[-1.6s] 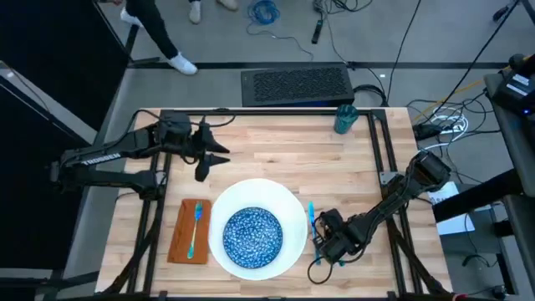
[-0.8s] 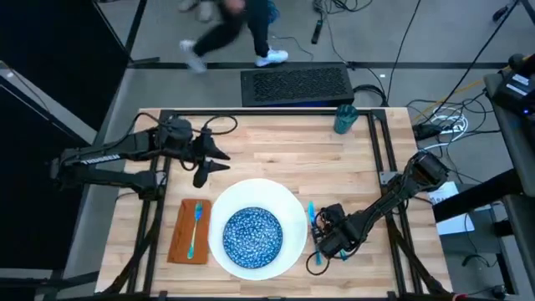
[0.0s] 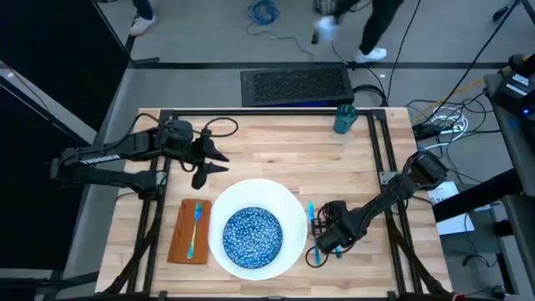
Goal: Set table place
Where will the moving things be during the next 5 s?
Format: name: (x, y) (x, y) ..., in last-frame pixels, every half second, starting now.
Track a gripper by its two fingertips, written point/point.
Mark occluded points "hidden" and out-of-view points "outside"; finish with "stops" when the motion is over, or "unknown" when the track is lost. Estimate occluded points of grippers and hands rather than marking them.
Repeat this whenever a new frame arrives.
left gripper: (229, 161)/(229, 170) (229, 161)/(229, 170) (228, 161)/(228, 170) (228, 161)/(228, 170) (231, 157)/(231, 165) (235, 150)/(235, 158) stops
right gripper: (334, 232)/(338, 232) (332, 232)/(338, 231) (330, 232)/(338, 231) (329, 224)/(339, 224) (338, 175)/(348, 177) (349, 124)/(358, 128) (349, 111)/(359, 117) stops

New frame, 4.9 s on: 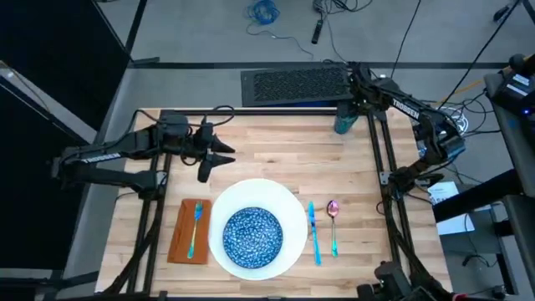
teal glass cup: (345, 119) (344, 123) (342, 126) (330, 145) (314, 170) (308, 174) (312, 179) (314, 182) stops
left gripper: (236, 150)/(236, 159) (236, 151)/(236, 159) (236, 151)/(236, 160) (236, 152)/(236, 160) (236, 153)/(236, 162) (235, 154)/(235, 162) (235, 156)/(235, 164) (235, 157)/(235, 166) (235, 157)/(235, 166) (227, 153)/(226, 162) (213, 146)/(211, 156)
right gripper: (350, 112)/(355, 116) (349, 116)/(354, 120) (347, 120)/(352, 124) (334, 140)/(339, 143) (317, 164)/(321, 167) (313, 167)/(317, 171) (317, 172)/(321, 175) (318, 174)/(323, 177) (317, 173)/(325, 178) (318, 173)/(328, 179) (322, 173)/(334, 181)

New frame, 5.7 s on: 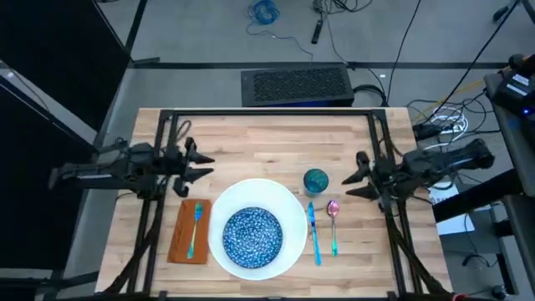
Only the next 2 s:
right gripper: (342, 183)/(345, 193) (336, 196)/(340, 204) (333, 201)/(338, 209) stops

